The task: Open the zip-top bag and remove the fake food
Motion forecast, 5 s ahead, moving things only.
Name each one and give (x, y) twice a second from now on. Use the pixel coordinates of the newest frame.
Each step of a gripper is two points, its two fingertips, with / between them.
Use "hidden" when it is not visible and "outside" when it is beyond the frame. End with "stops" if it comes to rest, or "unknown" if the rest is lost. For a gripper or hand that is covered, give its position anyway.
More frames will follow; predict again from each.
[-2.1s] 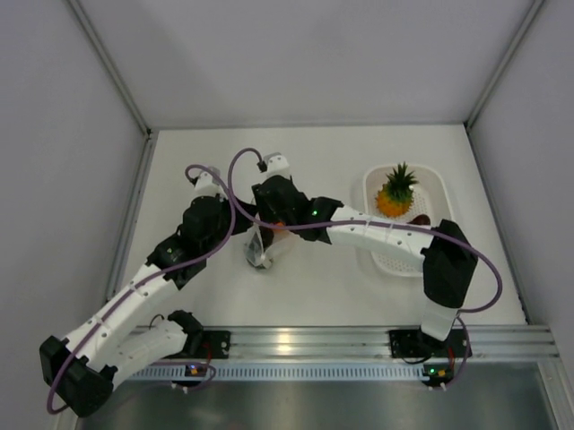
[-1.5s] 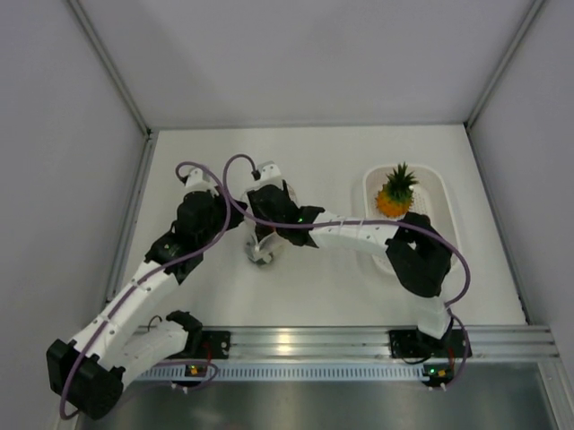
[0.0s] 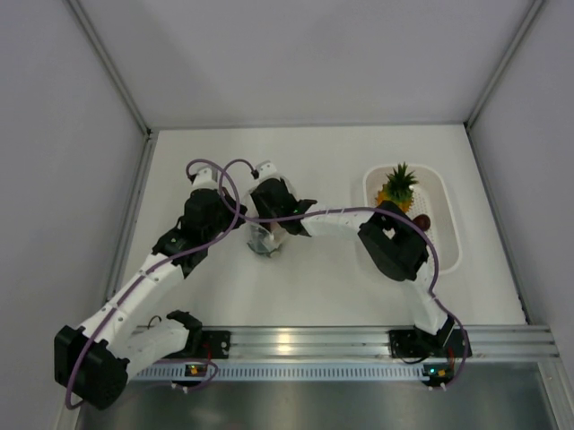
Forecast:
clear zip-top bag: (270, 218) (270, 216) (271, 216) (274, 220) (281, 220) (287, 219) (283, 223) (278, 224) stops
orange toy persimmon: hidden hidden hidden hidden hidden (276, 212) (265, 221) (271, 214) (286, 201) hidden hidden
dark round toy plum: (265, 226) hidden hidden (271, 231) (286, 233) (295, 232) (288, 239) (268, 240) (284, 236) stops
green toy avocado: (260, 241) (262, 239) (264, 237) (270, 241) (287, 243) (303, 241) (295, 249) (270, 250) stops
robot's left gripper: (244, 208)/(244, 208) (244, 208)/(244, 208) (243, 208)/(243, 208) (244, 209)/(244, 209) (250, 211)/(250, 211) (254, 212)/(254, 212) (255, 207)/(255, 207) (261, 206)/(261, 206) (263, 209)/(263, 209) (253, 210)/(253, 210) (251, 209)/(251, 209)
robot's right gripper: (264, 207)/(277, 200) (264, 206)/(282, 198) (269, 204)/(282, 198) (278, 214)/(291, 207) (276, 213)/(289, 205) (269, 215)/(281, 207) (254, 229)/(266, 218) (261, 224)/(274, 213) (272, 210)/(286, 199) (352, 185)/(370, 181) (400, 214)/(418, 216)

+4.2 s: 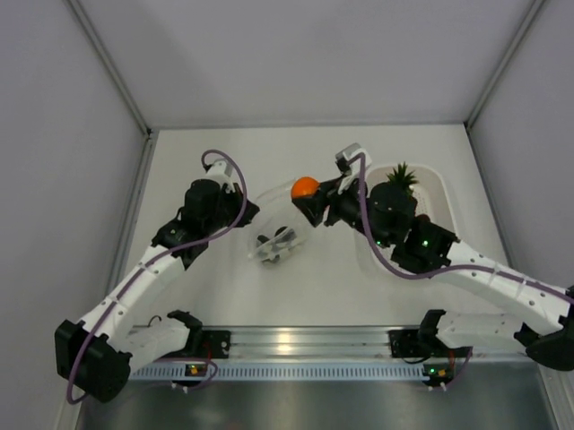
clear zip-top bag: (279, 223) (277, 222) (277, 222) (278, 223) (279, 223) (278, 224) (272, 225) (269, 228) (267, 231) (266, 230) (264, 235)
orange toy persimmon: (305, 190) hidden hidden hidden (402, 239) (402, 239) (402, 239) (402, 239) hidden (402, 239) (402, 239)
dark round toy plum: (284, 236) (284, 236) (284, 236) (282, 235) (281, 234) (277, 235) (271, 236) (270, 237) (269, 237) (267, 238) (263, 243)
green toy avocado: (267, 247) (267, 247) (267, 247) (267, 248) (266, 249) (265, 251) (263, 253) (261, 254) (260, 254) (257, 255) (252, 259)
robot's left gripper: (257, 209)/(257, 209) (252, 209)/(252, 209) (251, 210)/(251, 210) (253, 210)/(253, 210) (256, 209)/(256, 209) (259, 209)/(259, 209) (255, 206)/(255, 206) (252, 209)/(252, 209) (247, 214)/(247, 214) (244, 212)/(244, 212) (240, 213)/(240, 213)
robot's right gripper: (296, 196)/(311, 186) (396, 199)/(414, 201) (399, 225)/(416, 227) (392, 222)/(421, 226) (360, 204)/(388, 204) (308, 193)/(318, 193) (268, 198)/(276, 198) (260, 197)/(268, 198) (257, 206)/(265, 207) (253, 211)/(261, 212) (262, 237)/(274, 235)

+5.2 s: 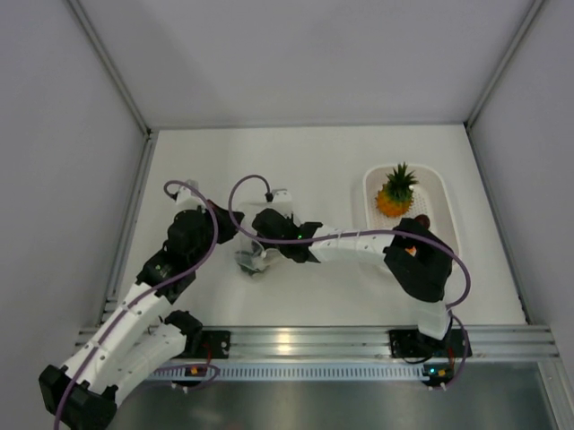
clear zip-top bag: (264, 236) (264, 236) (262, 237) (273, 233) (272, 224) stops
orange toy persimmon: (402, 239) (402, 239) (402, 239) (402, 239) (402, 239) (402, 239) (402, 239) (402, 239) (405, 241) (413, 244) (414, 245)
dark round toy plum: (261, 245) (259, 245) hidden hidden hidden hidden hidden hidden hidden (393, 228) (394, 229)
green toy avocado: (249, 261) (249, 258) (248, 260) (263, 258) (269, 254) (259, 250) stops
robot's left gripper: (241, 214)/(241, 214) (242, 215)/(242, 215) (243, 217)/(243, 217) (244, 217)/(244, 217) (248, 209)/(248, 209) (248, 203)/(248, 203) (246, 203)/(246, 203) (246, 203)/(246, 203) (249, 204)/(249, 204) stops
robot's right gripper: (260, 240)/(275, 238) (249, 240)/(270, 236) (254, 245)/(273, 241) (257, 231)/(277, 226) (250, 225)/(270, 216) (257, 225)/(276, 213) (313, 194)/(336, 187) (392, 200)/(415, 204) (381, 216)/(402, 219) (376, 215)/(404, 219) (354, 205)/(370, 206)

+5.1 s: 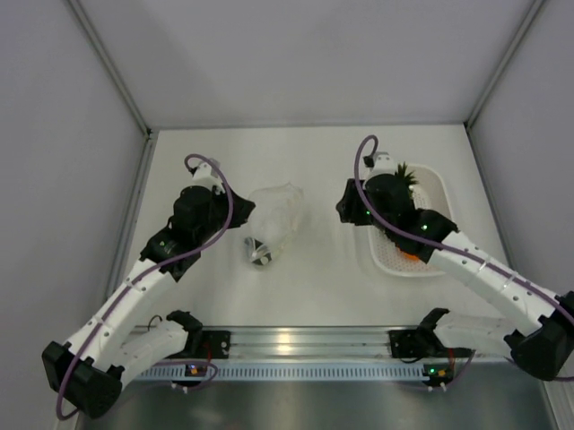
clear zip-top bag: (274, 223) (270, 223) (265, 224) (264, 221) (260, 222) (255, 224) (253, 226) (249, 229) (254, 230) (284, 222) (296, 227)
green toy avocado: (257, 251) (256, 246) (255, 241) (251, 246) (250, 247) (248, 249) (245, 250) (239, 251) (239, 249) (270, 245) (281, 252)
robot's left gripper: (252, 204)/(252, 204) (260, 208)/(260, 208) (258, 206)/(258, 206) (250, 203)/(250, 203) (246, 203)/(246, 203) (237, 205)/(237, 205) (234, 206)/(234, 206) (231, 207)/(231, 207) (238, 207)/(238, 207) (278, 194)/(278, 194) (288, 199)/(288, 199)
robot's right gripper: (338, 205)/(352, 205) (280, 218)/(292, 215) (263, 217)/(274, 214) (265, 213)/(277, 210) (251, 205)/(263, 202) (242, 212)/(251, 210) (238, 214)/(246, 213) (245, 229)/(253, 228) (248, 237)/(255, 236) (296, 220)/(305, 219) (302, 232)/(312, 231)

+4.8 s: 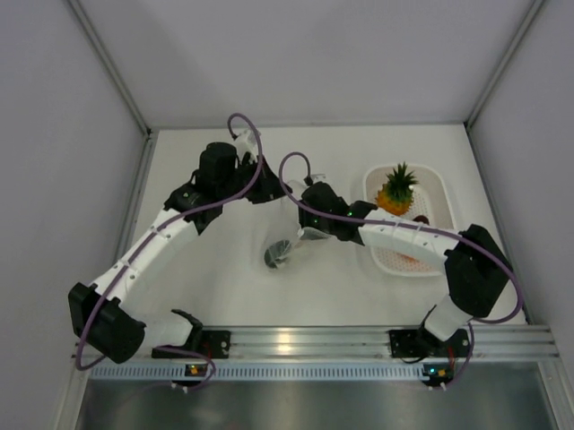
clear zip-top bag: (294, 226) (297, 230) (295, 235) (292, 236) (292, 239) (293, 241) (292, 244) (290, 243) (285, 250) stops
green toy avocado: (277, 253) (287, 250) (293, 246) (290, 249) (286, 255) (291, 255) (289, 256) (286, 254) (287, 259) stops
robot's left gripper: (290, 190)/(290, 190) (279, 207)/(279, 207) (270, 217)/(270, 217) (268, 220)/(268, 220) (267, 222)/(267, 222) (268, 215)/(268, 215) (270, 210)/(270, 210) (269, 213)/(269, 213) (264, 222)/(264, 222) (264, 223)/(264, 223) (269, 220)/(269, 220)
robot's right gripper: (300, 233)/(309, 231) (294, 221)/(307, 218) (281, 233)/(300, 230) (281, 242)/(303, 239) (279, 248)/(304, 244) (277, 254)/(299, 247) (278, 262)/(297, 250) (273, 256)/(292, 243) (272, 267)/(290, 253) (275, 267)/(289, 256) (277, 262)/(292, 251)

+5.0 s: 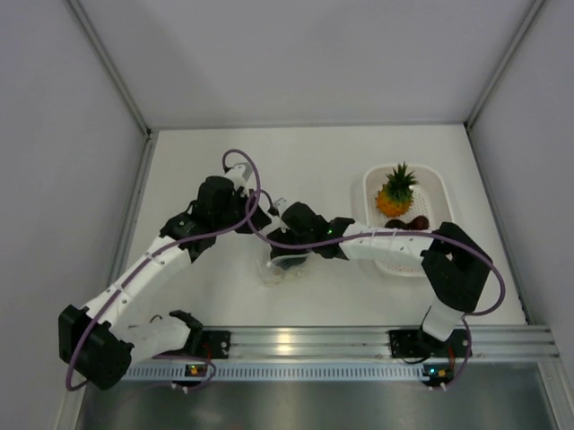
clear zip-top bag: (285, 250) (287, 252) (297, 253) (300, 253) (293, 240) (288, 233) (286, 225) (274, 216) (260, 214) (241, 197) (227, 187)
green toy avocado: (289, 259) (282, 245) (280, 230) (276, 221) (272, 210) (303, 192) (386, 183) (418, 198) (428, 205) stops
robot's left gripper: (269, 220)/(269, 220) (273, 222)/(273, 222) (272, 221)/(272, 221) (274, 220)/(274, 220) (277, 213)/(277, 213) (267, 207)/(267, 207) (262, 203)/(262, 203) (250, 196)/(250, 196) (238, 197)/(238, 197) (221, 186)/(221, 186) (205, 163)/(205, 163)
robot's right gripper: (277, 262)/(292, 251) (274, 248)/(290, 238) (276, 239)/(292, 227) (268, 231)/(282, 221) (264, 220)/(274, 210) (290, 201)/(302, 190) (376, 185)/(397, 187) (422, 199)/(442, 207) (418, 202)/(440, 211) (415, 188)/(447, 199) (400, 184)/(429, 191)

